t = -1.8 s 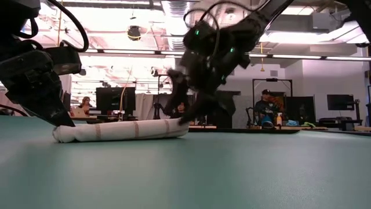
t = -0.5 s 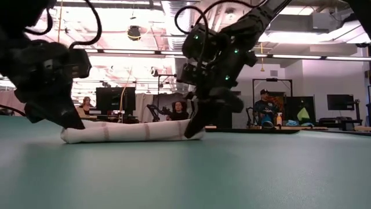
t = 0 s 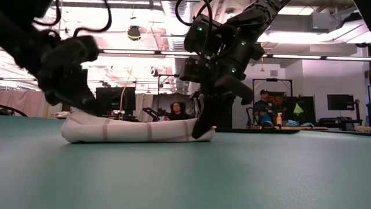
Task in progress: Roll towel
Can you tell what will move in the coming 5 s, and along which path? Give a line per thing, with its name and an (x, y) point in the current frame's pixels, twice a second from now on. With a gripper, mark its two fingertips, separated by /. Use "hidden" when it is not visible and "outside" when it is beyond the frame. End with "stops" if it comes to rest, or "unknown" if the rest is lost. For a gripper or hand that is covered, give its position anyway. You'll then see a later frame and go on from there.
white towel with red stripes: (136, 130) (136, 130) (136, 130) (144, 131) (146, 128) (137, 127) (130, 127) (138, 126) (145, 125) stops
robot's left gripper: (104, 112)/(104, 112) (112, 80)/(112, 80) (98, 102)/(98, 102) (93, 135)/(93, 135) (81, 149)/(81, 149) (75, 149)/(75, 149) (66, 149)/(66, 149) (65, 112)/(65, 112) (112, 81)/(112, 81) (118, 102)/(118, 102) (110, 112)/(110, 112)
robot's right gripper: (195, 146)/(194, 146) (195, 146)/(194, 146) (195, 146)/(194, 146) (202, 147)/(201, 147) (204, 129)/(203, 130) (197, 131)/(197, 132) (186, 131)/(187, 132) (187, 134)/(188, 135) stops

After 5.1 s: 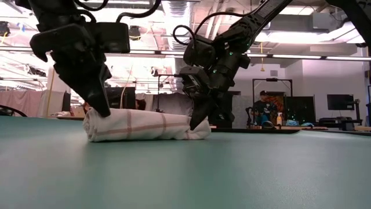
robot's left gripper: (109, 113)/(109, 113) (118, 98)/(118, 98) (106, 102)/(106, 102) (100, 118)/(100, 118) (111, 107)/(111, 107) (116, 122)/(116, 122) (116, 85)/(116, 85) (88, 141)/(88, 141) (91, 126)/(91, 126) (111, 106)/(111, 106) (118, 121)/(118, 121)

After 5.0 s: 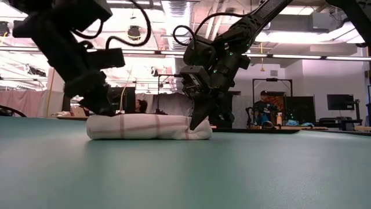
white towel with red stripes: (149, 127) (150, 127) (158, 126) (159, 127) (150, 124) (149, 126) (149, 121) (152, 122) (163, 124) (169, 125) (170, 125)
robot's left gripper: (118, 121)/(118, 121) (126, 124)/(126, 124) (115, 146)/(115, 146) (107, 145)/(107, 145) (100, 155)/(100, 155) (89, 141)/(89, 141) (114, 82)/(114, 82) (124, 96)/(124, 96) (121, 138)/(121, 138) (119, 143)/(119, 143) (134, 92)/(134, 92)
robot's right gripper: (188, 133)/(189, 134) (189, 128)/(190, 130) (200, 121)/(201, 123) (208, 133)/(210, 134) (190, 117)/(192, 119) (190, 138)/(192, 139) (200, 139)/(201, 141) (200, 140)/(201, 141) (210, 139)/(212, 141) (216, 130)/(218, 131) (218, 133)/(219, 134)

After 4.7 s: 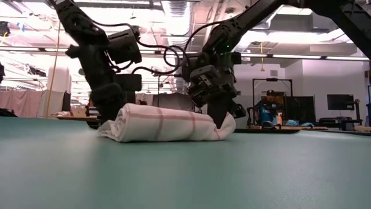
robot's left gripper: (115, 140)/(115, 140) (142, 85)/(142, 85) (151, 112)/(151, 112) (132, 134)/(132, 134) (117, 149)/(117, 149) (112, 149)/(112, 149) (109, 148)/(109, 148) (108, 148)/(108, 148) (111, 145)/(111, 145) (111, 144)/(111, 144) (114, 142)/(114, 142)
robot's right gripper: (218, 134)/(219, 135) (217, 133)/(218, 134) (214, 133)/(215, 134) (214, 130)/(215, 132) (213, 123)/(215, 127) (212, 70)/(208, 77) (209, 55)/(200, 61) (216, 84)/(205, 92) (206, 96)/(190, 99) (214, 125)/(200, 121) (217, 125)/(216, 125)

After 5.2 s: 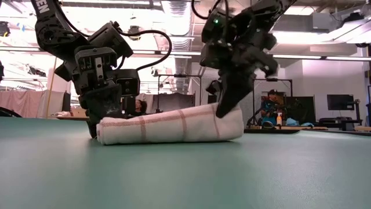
white towel with red stripes: (172, 127) (165, 129) (160, 130) (160, 126) (161, 124) (161, 125) (162, 126) stops
robot's left gripper: (112, 141)/(112, 141) (106, 141)/(106, 141) (93, 141)/(93, 141) (105, 90)/(105, 90) (119, 82)/(119, 82) (122, 116)/(122, 116) (130, 112)/(130, 112) (125, 121)/(125, 121) (109, 143)/(109, 143) (103, 147)/(103, 147) (105, 146)/(105, 146)
robot's right gripper: (214, 121)/(213, 121) (207, 134)/(207, 134) (203, 139)/(204, 140) (209, 153)/(210, 154) (209, 153)/(210, 154) (207, 153)/(208, 154) (205, 152)/(206, 153) (205, 152)/(206, 153) (202, 135)/(205, 140) (222, 85)/(207, 93) (204, 109)/(184, 103)

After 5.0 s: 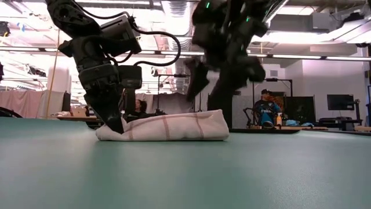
white towel with red stripes: (165, 127) (166, 128) (168, 128) (169, 129) (185, 127) (195, 126) (200, 126) stops
robot's left gripper: (105, 146)/(105, 146) (101, 146)/(101, 146) (130, 102)/(130, 102) (142, 123)/(142, 123) (134, 135)/(134, 135) (131, 128)/(131, 128) (167, 81)/(167, 81) (164, 89)/(164, 89) (161, 113)/(161, 113) (144, 136)/(144, 136) (136, 132)/(136, 132)
robot's right gripper: (204, 109)/(184, 103) (216, 155)/(198, 148) (204, 152)/(201, 150) (213, 146)/(210, 146) (229, 130)/(227, 133) (238, 137)/(237, 141) (239, 141)/(239, 145) (237, 140)/(238, 144) (237, 139)/(236, 143) (236, 129)/(236, 134) (234, 131)/(237, 136)

